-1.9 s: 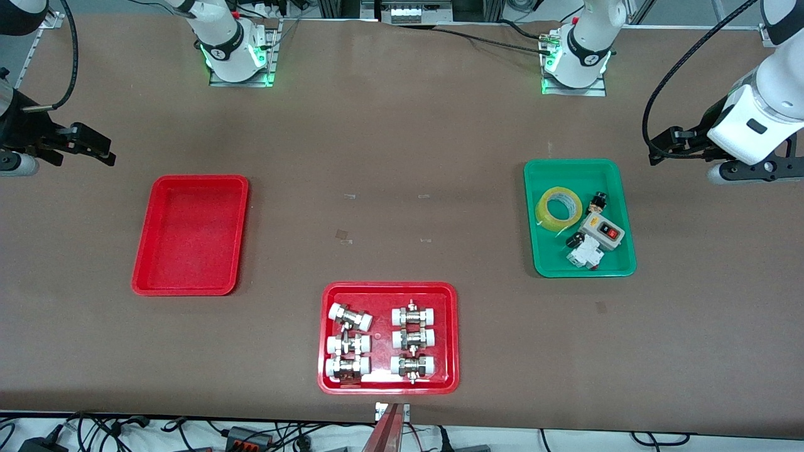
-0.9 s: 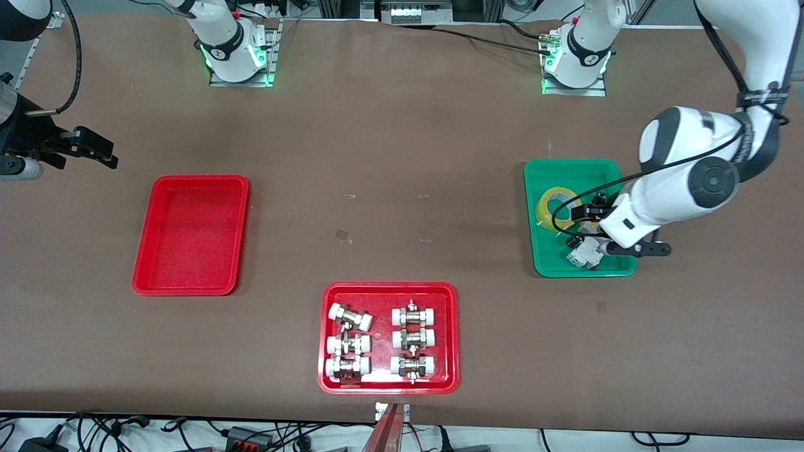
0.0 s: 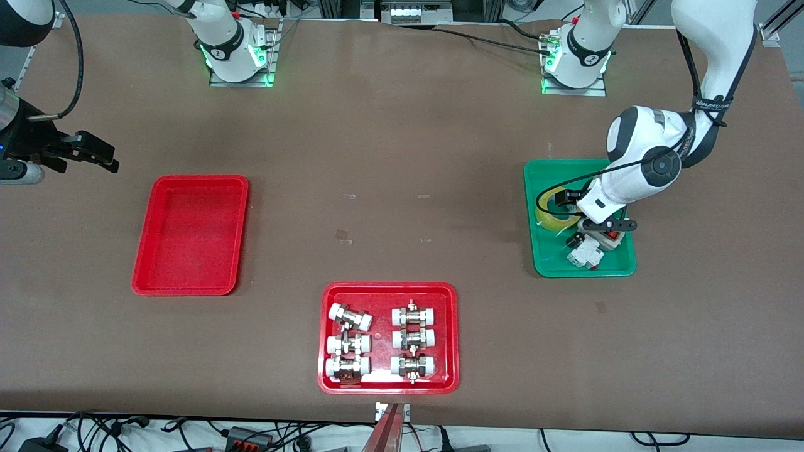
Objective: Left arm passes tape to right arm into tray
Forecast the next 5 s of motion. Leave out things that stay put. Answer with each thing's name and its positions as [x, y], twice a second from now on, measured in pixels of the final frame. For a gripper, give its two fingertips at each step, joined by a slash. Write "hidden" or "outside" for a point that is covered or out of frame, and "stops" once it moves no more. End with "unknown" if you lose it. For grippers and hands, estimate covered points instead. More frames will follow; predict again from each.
yellow tape roll: [559, 208] [559, 208] [557, 206] [552, 195] [547, 183] [531, 176] [469, 191] [407, 206] [352, 221] [341, 217] [337, 219]
robot's left gripper: [560, 204]/[592, 204] [559, 202]/[589, 202] [570, 205]/[578, 205] [572, 203]/[579, 203] [581, 196]/[589, 197] [555, 171]/[565, 173] [456, 196]/[465, 197] [392, 210]/[400, 210] [366, 216]/[374, 215] [356, 210]/[363, 208] [351, 212]/[358, 209]
robot's right gripper: [66, 168]/[114, 168] [66, 168]/[114, 169] [67, 169]/[115, 169] [67, 169]/[115, 169] [67, 169]/[115, 169] [69, 170]/[118, 169] [125, 184]/[170, 179] [215, 198]/[250, 189] [290, 204]/[317, 193] [303, 215]/[326, 199] [304, 223]/[325, 205]

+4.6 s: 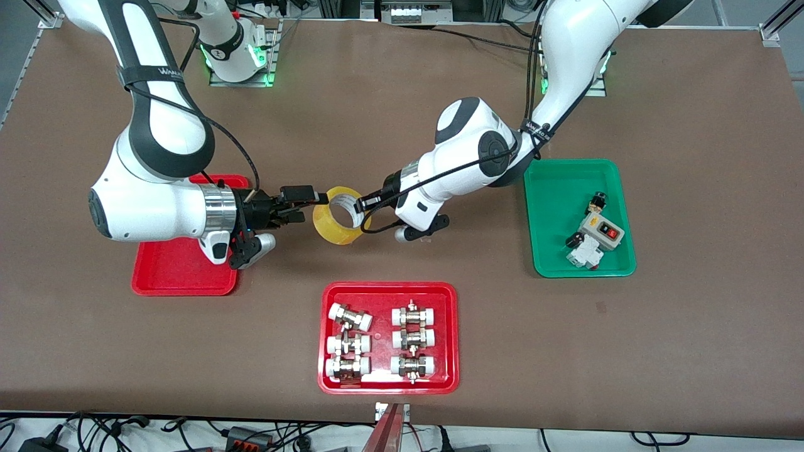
yellow tape roll: [339, 216] [336, 220] [333, 220] [330, 222] [326, 227] [318, 233] [311, 238] [248, 250] [189, 239] stops
robot's left gripper: [355, 209]/[362, 207] [351, 212]/[358, 209] [347, 209]/[354, 206] [343, 216]/[350, 213] [341, 216]/[348, 213] [344, 229]/[362, 220] [403, 232]/[437, 228] [500, 205]/[537, 198] [578, 184]/[625, 178] [657, 201]/[705, 194] [654, 178]/[705, 172]
robot's right gripper: [304, 216]/[326, 200] [304, 223]/[325, 206] [304, 226]/[325, 208] [309, 225]/[327, 210] [315, 223]/[326, 213] [315, 225]/[326, 214] [302, 233]/[313, 224] [238, 250]/[246, 247] [174, 232]/[178, 229] [183, 228]/[185, 225] [186, 229]/[187, 226]

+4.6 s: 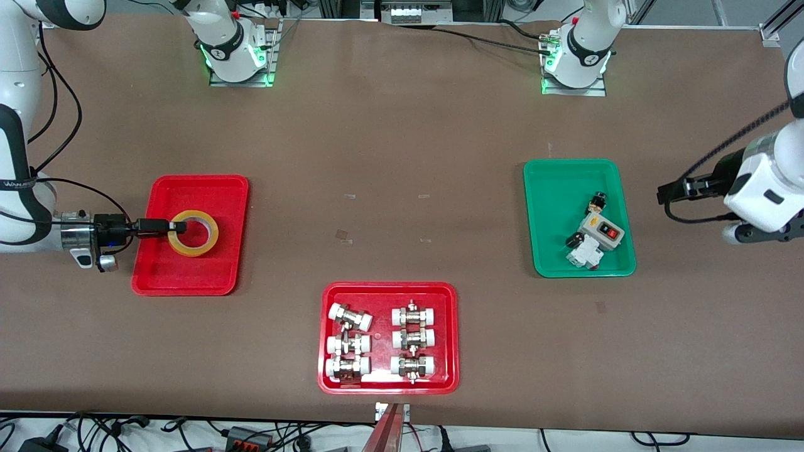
robot's left gripper: [660, 199]/[709, 193] [651, 176]/[701, 170] stops
robot's right gripper: [184, 229]/[186, 226] [186, 230]/[188, 226] [183, 232]/[188, 225] [183, 241]/[196, 230] [165, 249]/[185, 233] [132, 252]/[160, 235] [127, 229]/[166, 227] [97, 222]/[141, 224] [58, 232]/[108, 234] [45, 217]/[97, 218] [67, 195]/[116, 195]

